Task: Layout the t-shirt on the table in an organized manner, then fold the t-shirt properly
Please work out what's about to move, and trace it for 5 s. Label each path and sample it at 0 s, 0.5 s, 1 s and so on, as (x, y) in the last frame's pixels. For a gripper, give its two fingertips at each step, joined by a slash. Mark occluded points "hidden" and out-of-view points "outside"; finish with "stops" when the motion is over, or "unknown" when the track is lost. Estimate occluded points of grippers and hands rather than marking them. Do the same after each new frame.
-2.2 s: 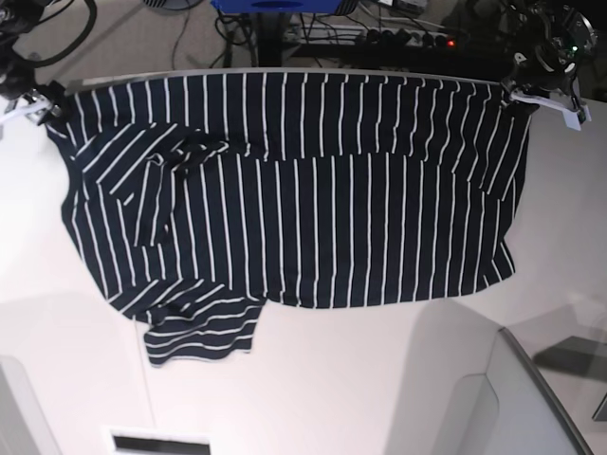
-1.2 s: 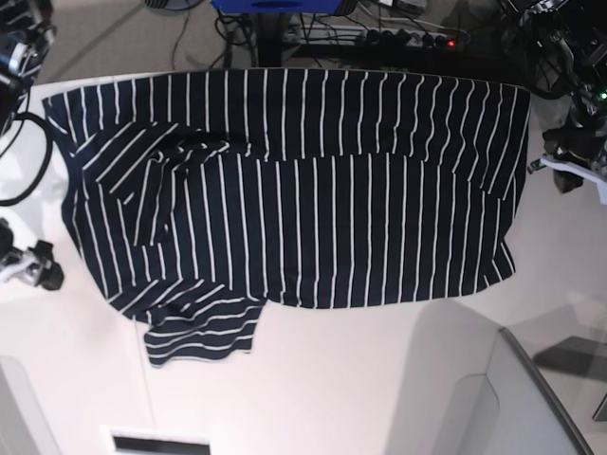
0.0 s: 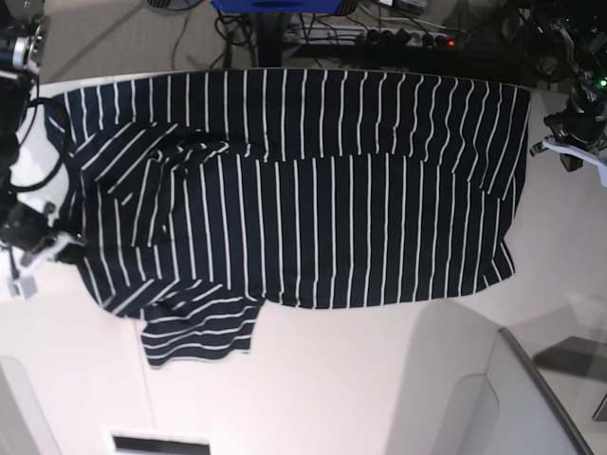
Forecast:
navy striped t-shirt: (286, 194) (288, 188) (291, 186) (291, 186) (291, 186) (290, 185) (289, 185) (289, 185) (289, 185) (287, 182) (284, 178)
robot's left gripper: (566, 165)/(566, 165) (555, 153)/(555, 153) (555, 153)/(555, 153) (556, 150)/(556, 150) (557, 151)/(557, 151) (558, 152)/(558, 152) (552, 195)/(531, 204) (516, 228)/(480, 241) (487, 237)/(486, 237) (485, 223)/(484, 223) (501, 191)/(500, 191)
robot's right gripper: (85, 264)/(84, 263) (92, 214)/(91, 214) (112, 178)/(76, 178) (108, 237)/(78, 228) (139, 239)/(110, 231) (126, 232)/(125, 232) (111, 262)/(110, 262) stops

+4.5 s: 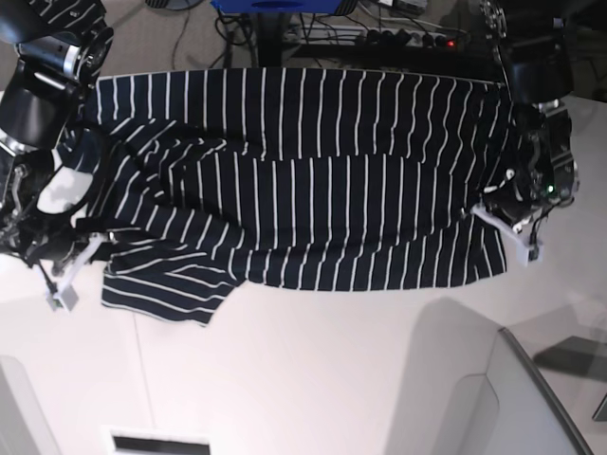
robot's left gripper: (485, 223)/(484, 223) (501, 191)/(500, 191) (531, 200)/(497, 202) (540, 223)/(509, 233) (531, 217)/(503, 231) (515, 226)/(495, 236) (496, 246)/(494, 246) (521, 297)/(520, 298) (525, 304)/(523, 304) (523, 294)/(522, 295) (520, 271)/(518, 271)
robot's right gripper: (113, 257)/(113, 257) (113, 259)/(113, 259) (113, 259)/(113, 259) (113, 258)/(112, 258) (112, 258)/(112, 258) (113, 257)/(112, 257) (113, 262)/(112, 262) (109, 302)/(109, 302) (134, 325)/(133, 326) (137, 317)/(137, 317) (133, 303)/(133, 303)

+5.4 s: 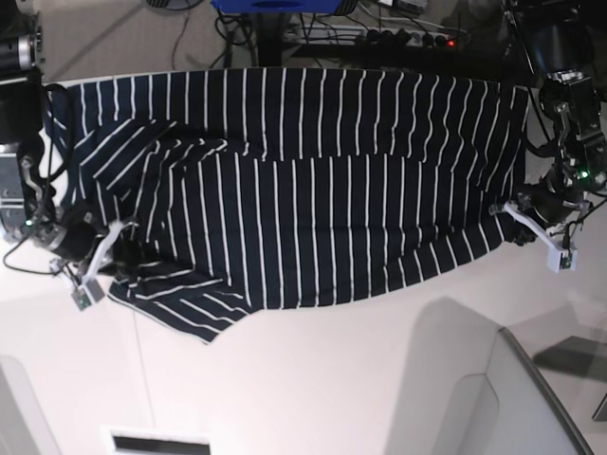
navy striped t-shirt: (283, 187) (276, 163) (273, 160) (273, 156) (273, 155) stops
robot's left gripper: (520, 235)/(518, 236) (530, 224)/(529, 224) (532, 220)/(531, 220) (529, 206)/(527, 205) (527, 200)/(526, 200) (525, 187)/(524, 187) (505, 181)/(503, 181) stops
robot's right gripper: (142, 275)/(141, 275) (112, 248)/(111, 248) (115, 229)/(114, 229) (108, 215)/(107, 215) (110, 201)/(109, 201) (107, 198)/(106, 199) (101, 199)/(61, 211) (121, 284)/(82, 285) (139, 276)/(102, 273) (138, 265)/(137, 265) (145, 247)/(144, 247)

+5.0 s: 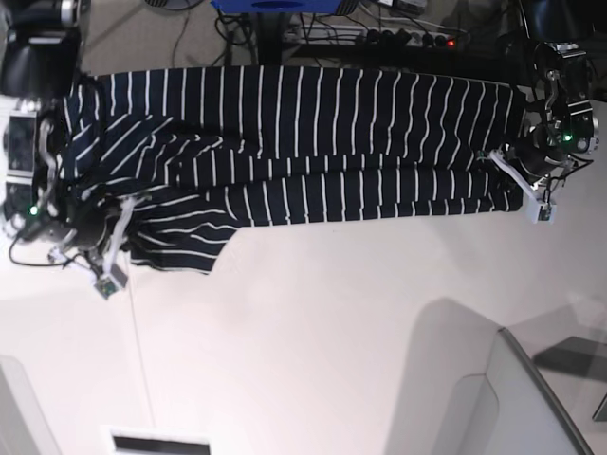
navy striped t-shirt: (275, 152) (278, 150) (282, 148) (283, 148) (283, 148) (283, 148) (283, 148) (283, 148) (283, 148) (304, 152) (331, 157)
robot's left gripper: (504, 181)/(503, 181) (507, 178)/(506, 178) (507, 177)/(505, 176) (506, 176)/(505, 176) (545, 181)/(494, 174) (544, 155)/(539, 155) (549, 152)/(531, 154) (564, 155)/(525, 165) (527, 164)/(491, 175) (506, 166)/(504, 166) (563, 201)/(560, 201)
robot's right gripper: (145, 247)/(144, 247) (149, 182)/(148, 183) (175, 136)/(174, 137) (194, 111)/(161, 135) (204, 121)/(165, 148) (206, 125)/(166, 153) (208, 113)/(170, 138) (207, 113)/(169, 138) (207, 119)/(169, 144) (207, 119)/(169, 144) (206, 126)/(168, 152)

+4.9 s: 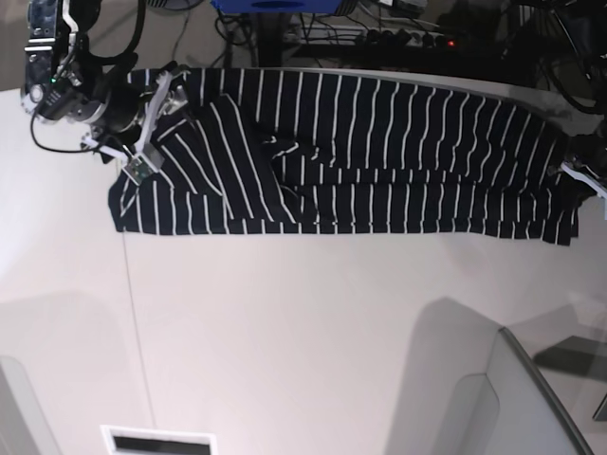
navy striped t-shirt: (337, 157) (311, 155) (289, 153) (281, 153) stops
robot's left gripper: (563, 200)/(561, 201) (504, 176)/(500, 176) (378, 180)/(375, 179) (343, 170)/(339, 168) (337, 183)/(334, 182) (324, 174)/(321, 172) (301, 185)/(265, 162) (356, 191)/(356, 191) (313, 129)/(313, 129) (334, 203)/(334, 203) (367, 218)/(367, 218)
robot's right gripper: (208, 120)/(169, 146) (205, 138)/(167, 163) (166, 150)/(126, 170) (165, 151)/(125, 170) (165, 151)/(125, 170) (165, 151)/(125, 171) (165, 151)/(125, 170) (166, 150)/(126, 170) (167, 157)/(126, 176) (165, 161)/(125, 180) (120, 174)/(79, 180)

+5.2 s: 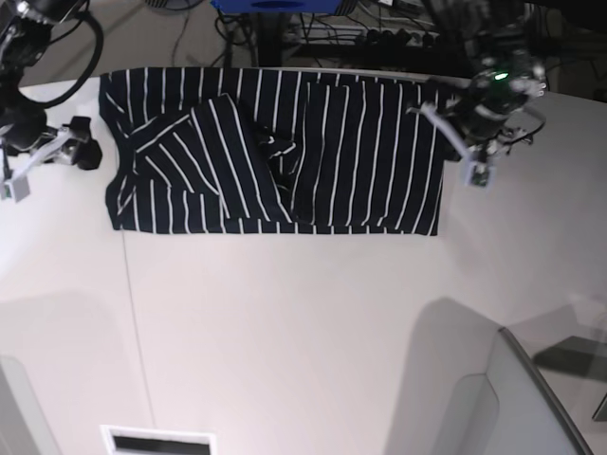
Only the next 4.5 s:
navy striped t-shirt: (278, 153) (278, 153) (278, 153) (278, 153) (273, 154) (263, 161) (258, 172) (277, 171) (297, 171) (306, 171)
robot's left gripper: (450, 156)/(450, 156) (521, 141)/(521, 141) (447, 157)/(447, 157) (424, 163)/(424, 163) (422, 166)/(422, 166) (378, 168)/(378, 168) (343, 176)/(342, 176) (362, 180)/(362, 180) (400, 187)/(400, 187) (402, 165)/(402, 165)
robot's right gripper: (97, 173)/(64, 167) (146, 156)/(118, 150) (155, 160)/(127, 154) (183, 165)/(155, 161) (175, 163)/(172, 163) (132, 198)/(130, 198) (203, 212)/(200, 212) (269, 211)/(266, 211) (303, 189)/(301, 190) (320, 184)/(318, 185)

